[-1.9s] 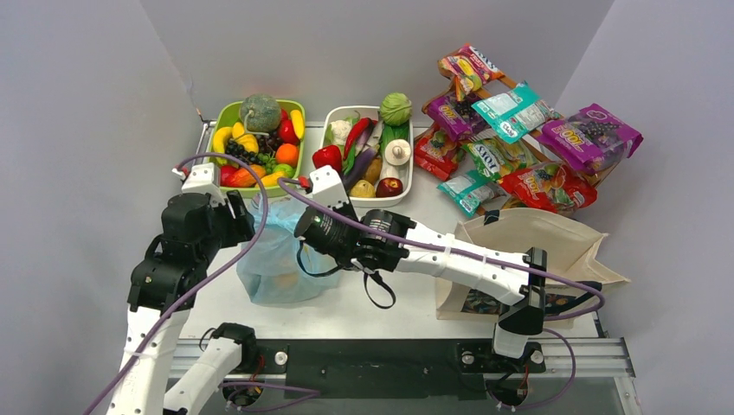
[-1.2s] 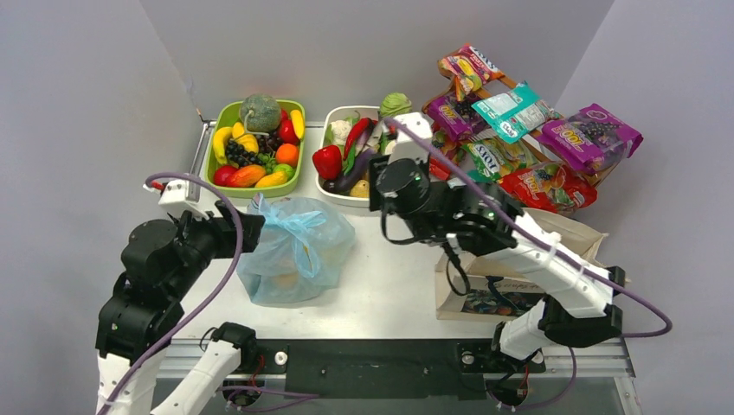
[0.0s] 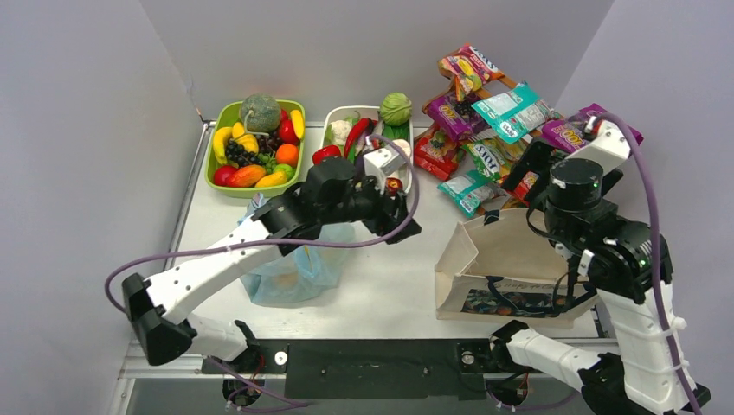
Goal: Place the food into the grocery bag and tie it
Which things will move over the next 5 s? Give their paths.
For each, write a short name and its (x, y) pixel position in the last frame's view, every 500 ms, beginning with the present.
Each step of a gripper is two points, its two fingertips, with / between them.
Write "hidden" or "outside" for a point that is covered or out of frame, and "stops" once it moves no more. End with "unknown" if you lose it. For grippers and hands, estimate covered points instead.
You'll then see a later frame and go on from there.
beige canvas tote bag: (523, 266) (523, 266) (523, 266) (516, 266) (474, 267) (421, 254) (405, 241) stops
robot's left gripper: (401, 209)/(420, 227) (459, 193)/(477, 214) (487, 205)/(504, 225) (493, 221)/(495, 224) (454, 228)/(457, 229) (373, 222)/(376, 221) (346, 218)/(374, 215) (338, 184)/(364, 187) (366, 188)/(379, 193) (364, 198)/(366, 199) (330, 200)/(361, 201)
robot's right gripper: (517, 166)/(565, 185) (543, 182)/(588, 205) (553, 194)/(599, 218) (553, 194)/(599, 218) (552, 194)/(598, 218) (540, 191)/(586, 216) (533, 187)/(579, 211) (545, 174)/(591, 201) (553, 172)/(588, 207) (579, 176)/(611, 215) (599, 158)/(632, 196)

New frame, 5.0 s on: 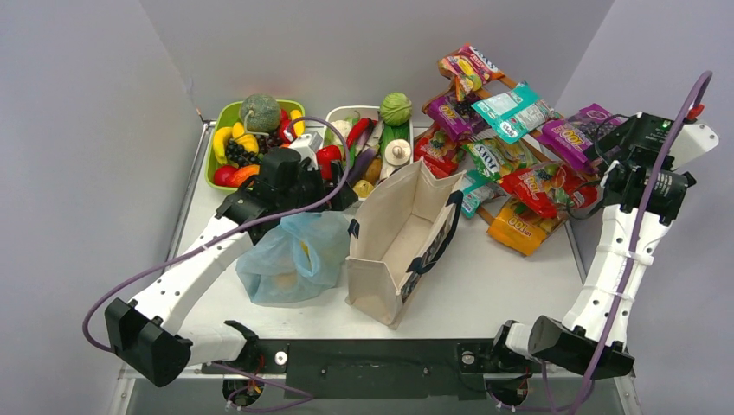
beige canvas tote bag: (401, 243) (401, 243) (401, 243) (401, 243) (401, 243) (401, 243) (401, 243) (401, 244) (410, 253) stops
large purple snack bag: (589, 139) (588, 139) (588, 137) (586, 141) (569, 153) (540, 161) (474, 186) (430, 216) (436, 239) (435, 258) (429, 262)
robot's left gripper: (326, 197)/(357, 197) (329, 182)/(358, 183) (330, 178)/(357, 183) (332, 180)/(359, 186) (330, 183)/(360, 189) (345, 195)/(373, 203) (368, 211)/(371, 212) (381, 216)/(383, 217) (394, 215)/(396, 216) (397, 218)/(399, 219) (383, 215)/(385, 215)
robot's right gripper: (603, 158)/(635, 196) (600, 141)/(628, 177) (597, 138)/(609, 157) (602, 134)/(605, 139) (592, 148)/(596, 154) (555, 152)/(559, 157) (468, 183)/(473, 186) (434, 206)/(440, 208) (452, 229)/(459, 231) (441, 221)/(477, 233) (497, 162)/(536, 183)

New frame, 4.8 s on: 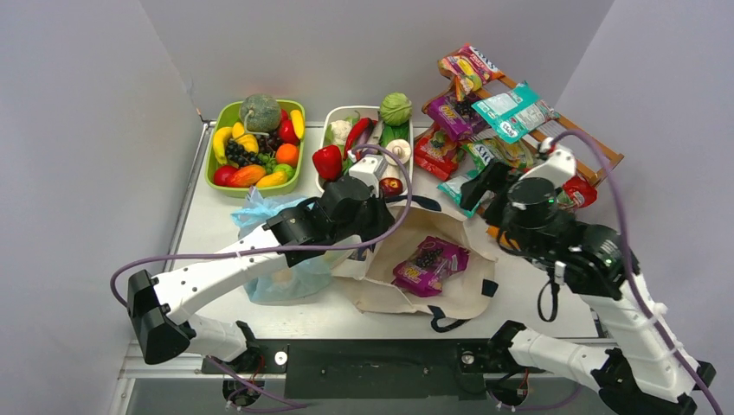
teal snack bag: (515, 112) (515, 112) (515, 112) (514, 112) (512, 112) (512, 116) (486, 148) (460, 184) (436, 211) (411, 239) (384, 241)
robot's left gripper: (391, 218)/(393, 219) (368, 214)/(371, 214) (365, 219)/(367, 219) (361, 222)/(363, 222) (360, 223)/(362, 223) (361, 223)/(363, 224) (361, 223)/(363, 223) (368, 219)/(370, 219) (374, 217)/(376, 217) stops
robot's right gripper: (466, 185)/(504, 201) (527, 131)/(565, 160) (512, 130)/(538, 159) (507, 117)/(524, 144) (510, 128)/(513, 132) (511, 126)/(512, 128) (497, 144)/(499, 145) (487, 187)/(488, 188) (461, 217)/(463, 218) (412, 235)/(414, 235) (397, 231)/(399, 231)

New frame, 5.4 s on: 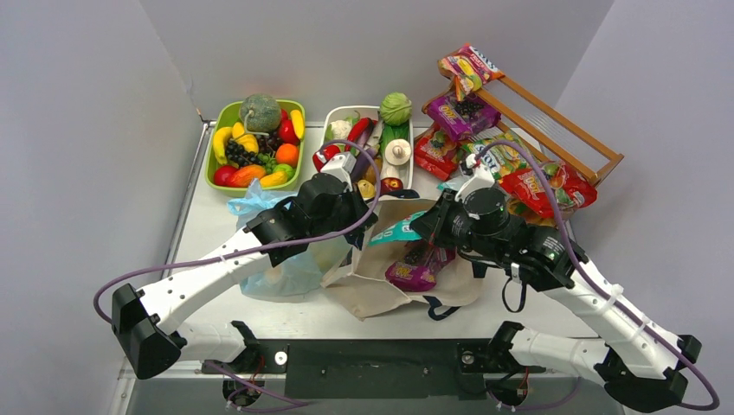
teal snack bag: (400, 230) (393, 262) (392, 261) (392, 261) (392, 261) (392, 262) (390, 266) stops
robot's left gripper: (375, 217)/(377, 217) (373, 218)/(375, 218) (372, 218)/(374, 218) (371, 218)/(373, 218) (370, 219)/(371, 219) (368, 229)/(369, 229) (364, 238)/(368, 237) (352, 228)/(377, 224) (313, 200)/(343, 209) (243, 195)/(283, 219) (236, 193)/(268, 222)
robot's right gripper: (412, 224)/(414, 224) (382, 230)/(412, 227) (455, 244)/(485, 254) (466, 276)/(488, 288) (468, 278)/(470, 279) (474, 228)/(476, 228) (465, 206)/(471, 207) (449, 202)/(478, 206) (456, 205)/(485, 210) (455, 216)/(484, 220) (455, 225)/(483, 229)

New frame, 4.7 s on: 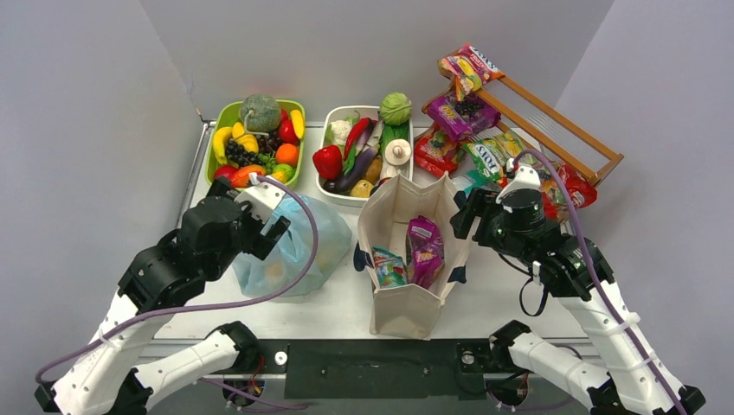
light blue plastic bag of food: (291, 248) (290, 248) (290, 246) (290, 245) (289, 238) (291, 223) (300, 189) (335, 169) (355, 185) (412, 198) (417, 216)
robot's left gripper: (232, 199)/(270, 225) (247, 194)/(274, 224) (252, 198)/(270, 225) (267, 212)/(272, 219) (267, 204)/(269, 206) (262, 185)/(265, 185) (273, 152)/(276, 152) (299, 111)/(301, 111) (364, 117)/(365, 117) (410, 128)/(412, 128) (425, 175)/(427, 175)
robot's right gripper: (454, 220)/(482, 224) (455, 227)/(483, 232) (457, 231)/(484, 235) (455, 233)/(483, 237) (452, 231)/(479, 236) (450, 229)/(476, 234) (450, 230)/(476, 236) (462, 224)/(487, 233) (473, 220)/(497, 232) (478, 220)/(502, 233) (480, 221)/(504, 233)

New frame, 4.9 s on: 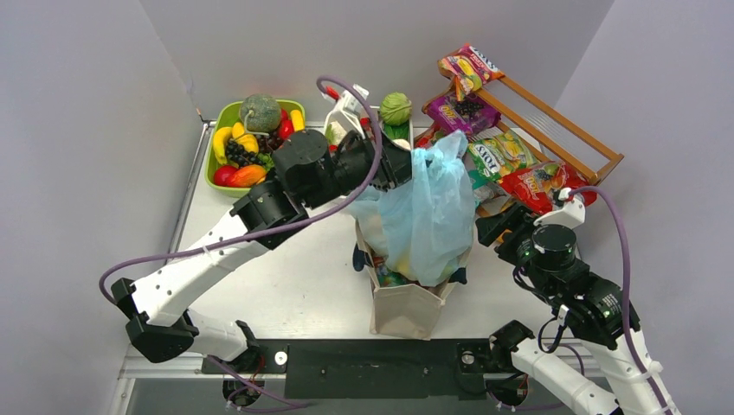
light blue plastic bag of food: (417, 212) (414, 234) (411, 240) (411, 243) (412, 243) (413, 243) (413, 241) (413, 241) (413, 240) (408, 234) (395, 243)
beige canvas tote bag: (412, 256) (411, 256) (410, 257) (408, 259) (405, 260) (408, 259) (408, 259) (408, 259) (408, 258) (407, 252) (395, 266)
robot's left gripper: (429, 159)/(430, 159) (409, 203)/(411, 203) (404, 239)/(406, 239) (403, 249)/(405, 248) (399, 258)/(401, 258) (397, 228)/(421, 231) (356, 211)/(383, 215) (320, 231)/(344, 232) (350, 238)/(352, 238) (379, 217)/(381, 218) (374, 235)/(376, 236)
robot's right gripper: (479, 220)/(503, 233) (474, 222)/(498, 233) (438, 221)/(460, 225) (416, 225)/(435, 226) (415, 233)/(433, 236) (422, 212)/(443, 214) (450, 216)/(479, 221) (471, 238)/(497, 244) (472, 246)/(475, 246) (435, 221)/(438, 222) (408, 241)/(410, 241)

